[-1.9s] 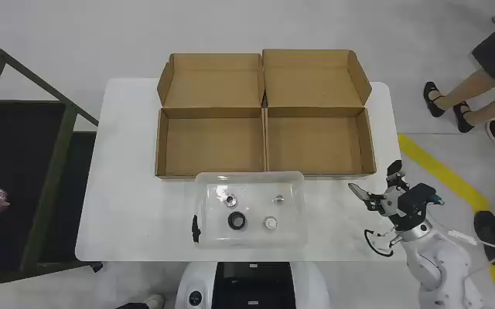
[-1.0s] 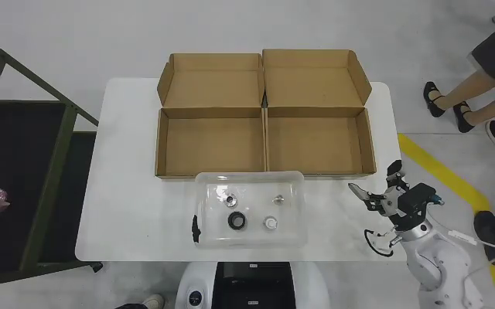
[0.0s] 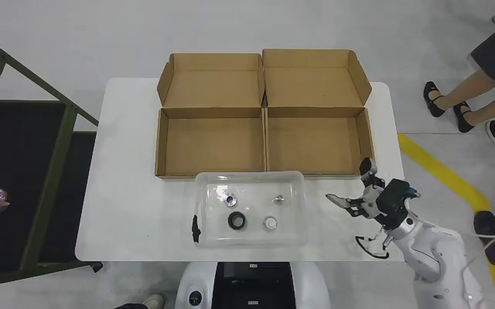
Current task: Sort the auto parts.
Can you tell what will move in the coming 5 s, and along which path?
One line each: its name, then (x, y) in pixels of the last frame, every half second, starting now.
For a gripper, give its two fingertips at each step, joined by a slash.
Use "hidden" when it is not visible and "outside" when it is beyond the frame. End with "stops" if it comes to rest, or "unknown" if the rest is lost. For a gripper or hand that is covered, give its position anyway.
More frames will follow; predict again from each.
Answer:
white spray bottle: (270, 223) (270, 223) (270, 223) (270, 223) (270, 223) (270, 223) (269, 224) (268, 224) (275, 216) (296, 180) (333, 147)
robot's right gripper: (325, 197)/(359, 159) (291, 235)/(311, 180) (276, 251)/(288, 194) (271, 249)/(283, 194) (269, 246)/(278, 199) (265, 239)/(269, 211) (263, 239)/(266, 213) (261, 232)/(263, 215) (266, 225)/(270, 207) (292, 183)/(299, 169) (332, 145)/(337, 138)

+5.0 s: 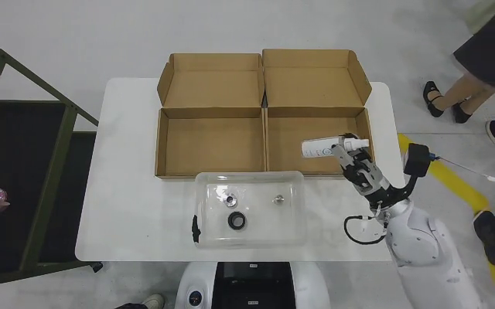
white spray bottle: (333, 147) (337, 143) (313, 147) (295, 147) (290, 144) stops
robot's right gripper: (332, 145)/(337, 138) (336, 142)/(342, 134) (303, 153)/(314, 142) (289, 144)/(301, 134) (282, 144)/(293, 135) (278, 147)/(296, 131) (280, 150)/(315, 123) (281, 190)/(313, 147) (274, 219)/(299, 171) (274, 219)/(299, 171) (263, 235)/(280, 180)

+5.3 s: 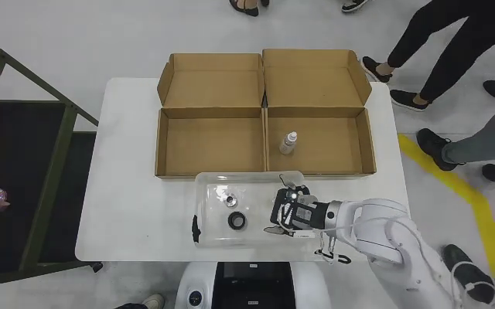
small glass light bulb: (278, 200) hidden hidden hidden hidden hidden hidden (270, 178) (286, 168) (306, 155) (314, 152)
robot's right gripper: (265, 233)/(280, 179) (267, 230)/(280, 183) (269, 220)/(279, 186) (270, 215)/(279, 188) (272, 212)/(279, 189) (271, 203)/(273, 197) (250, 212)/(252, 205) (261, 187)/(264, 181) (296, 159)/(298, 154) (312, 150)/(314, 146) (307, 152)/(310, 148)

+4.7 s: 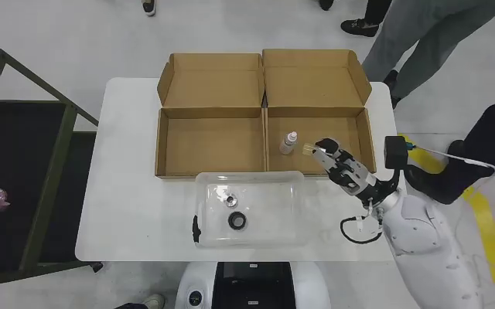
small glass light bulb: (314, 150) (315, 153) (315, 155) (312, 152) (311, 150) (311, 150) (311, 150) (311, 150) (314, 150) (313, 154) (312, 162)
robot's right gripper: (313, 150)/(315, 145) (310, 153)/(314, 149) (309, 152)/(314, 148) (305, 147)/(310, 143) (305, 148)/(309, 144) (305, 148)/(309, 144) (305, 148)/(309, 144) (305, 148)/(309, 144) (309, 146)/(314, 142) (308, 150)/(313, 147) (299, 156)/(317, 142)

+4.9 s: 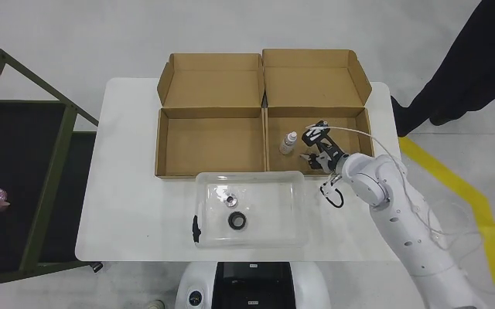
robot's right gripper: (300, 157)/(317, 144) (301, 153)/(324, 134) (293, 170)/(317, 137) (264, 202)/(283, 153) (247, 219)/(256, 165) (235, 224)/(241, 171) (233, 223)/(238, 170) (233, 223)/(238, 170) (233, 223)/(238, 170) (232, 223)/(238, 170) (235, 233)/(237, 177)

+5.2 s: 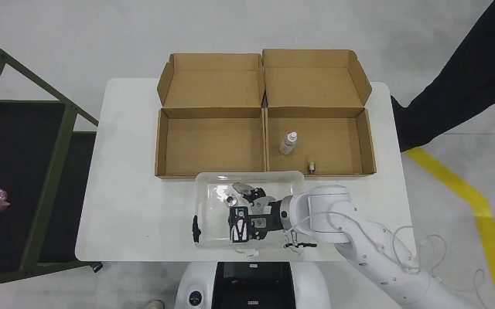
black ring: (237, 221) (237, 221) (237, 221) (237, 221) (233, 221) (230, 221) (229, 220) (233, 205) (241, 183) (244, 169) (244, 160)
robot's right gripper: (238, 241)/(237, 186) (240, 244)/(237, 190) (243, 240)/(240, 194) (240, 241)/(237, 206) (234, 240)/(229, 208) (230, 235)/(226, 211) (228, 233)/(226, 209) (228, 224)/(228, 196) (235, 194)/(241, 167) (234, 178)/(242, 153) (233, 162)/(243, 141)

